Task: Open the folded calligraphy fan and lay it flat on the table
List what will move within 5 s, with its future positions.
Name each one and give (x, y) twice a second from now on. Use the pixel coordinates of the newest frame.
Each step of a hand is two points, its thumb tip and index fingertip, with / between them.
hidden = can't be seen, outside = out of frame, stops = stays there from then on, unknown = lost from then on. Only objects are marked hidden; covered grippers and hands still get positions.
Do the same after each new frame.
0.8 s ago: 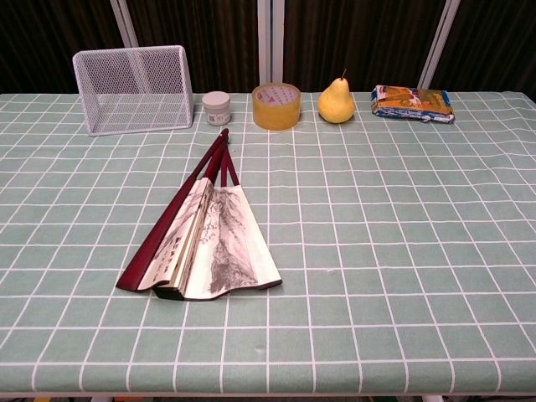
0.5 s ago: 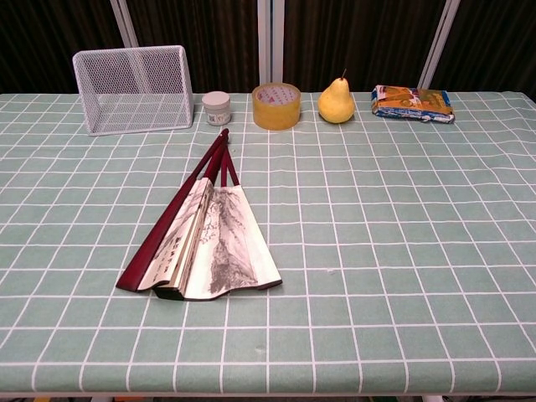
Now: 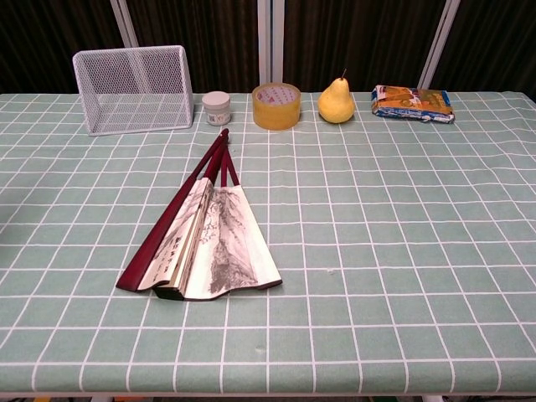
calligraphy folding fan: (204, 234) (204, 234) (204, 234) (204, 234) (213, 239) (225, 241) (238, 218) (246, 125) (220, 45) (214, 20) (238, 21)
left robot hand: outside (84, 189)/(129, 118) (124, 200)/(169, 140) (160, 209)/(208, 155) (175, 209)/(215, 171) (182, 205)/(213, 183) (179, 187)/(199, 170) (176, 130)/(180, 118) (154, 67)/(158, 62) (153, 43)/(159, 44) (175, 46)/(180, 46)
right robot hand: outside outside outside outside outside outside outside outside (505, 131)/(508, 109) (451, 111)/(447, 75) (366, 74)/(357, 27)

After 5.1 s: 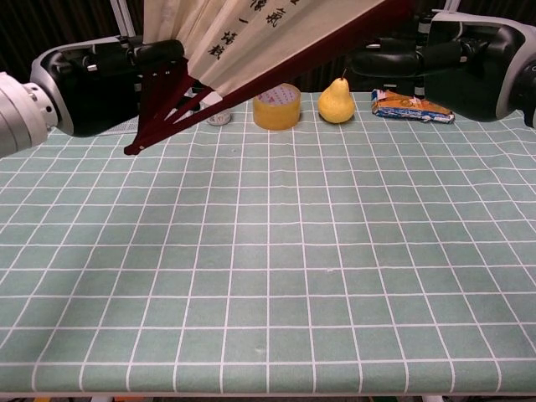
calligraphy folding fan: (245, 23) (248, 28) (245, 23) (233, 20) (228, 32) (234, 51) (243, 64) (268, 102) (289, 128) (306, 149) (301, 186)
left robot hand: (182, 49)/(186, 49) (186, 50)/(189, 52) (164, 29)/(166, 36) (128, 24)/(129, 35) (103, 29)/(104, 43) (96, 41)/(98, 56) (75, 48)/(89, 64) (25, 30)/(28, 39) (18, 25)/(20, 35) (23, 25)/(26, 36) (33, 42)/(25, 49)
right robot hand: (352, 63)/(348, 25) (345, 30)/(352, 25) (360, 39)/(363, 44) (392, 60)/(388, 64) (411, 87)/(404, 91) (415, 104)/(408, 110) (423, 114)/(416, 120) (420, 127)/(415, 134) (418, 130)/(407, 138) (479, 130)/(465, 149) outside

